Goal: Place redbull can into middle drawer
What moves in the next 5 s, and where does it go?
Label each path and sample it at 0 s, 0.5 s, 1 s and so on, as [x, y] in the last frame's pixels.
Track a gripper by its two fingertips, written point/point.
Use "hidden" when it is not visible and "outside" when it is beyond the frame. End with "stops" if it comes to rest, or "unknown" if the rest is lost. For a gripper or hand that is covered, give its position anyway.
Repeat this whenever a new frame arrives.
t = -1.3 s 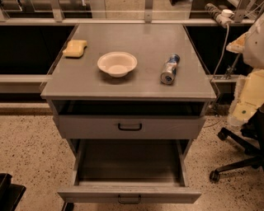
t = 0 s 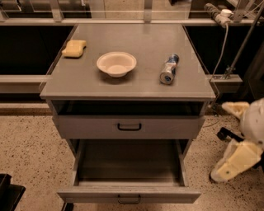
grey drawer with black handle: [129, 173] [129, 173] [130, 173] [130, 173] [130, 173] [130, 173] [130, 173] [130, 173] [130, 173] [130, 170] [130, 167]
robot gripper with yellow fingers: [223, 106]/[214, 177] [209, 141]/[200, 195] [202, 162]/[197, 191] [197, 172]/[196, 181] [190, 177]/[189, 184] [183, 185]/[183, 189] [177, 195]/[177, 199] [174, 198]/[175, 202] [172, 198]/[172, 202] [169, 195]/[170, 199] [168, 188]/[168, 192]

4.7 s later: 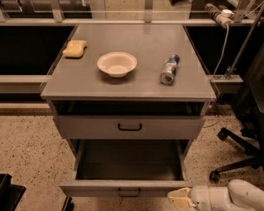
grey drawer with black handle: [130, 169] [130, 166] [130, 162] [130, 159] [130, 157] [130, 155] [130, 153] stops
robot gripper with yellow fingers: [168, 194]/[169, 198] [167, 185]/[168, 189] [167, 177]/[167, 181] [166, 171]/[166, 174] [167, 170]/[167, 174] [162, 166]/[162, 170] [156, 159]/[156, 163] [155, 160]/[155, 164] [162, 166]/[162, 170] [169, 167]/[170, 170] [170, 168]/[170, 172]

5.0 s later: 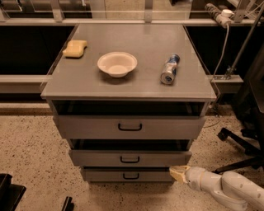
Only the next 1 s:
robot gripper with yellow fingers: [170, 168]/[170, 172] [173, 166]/[168, 174] [183, 161]/[162, 181]

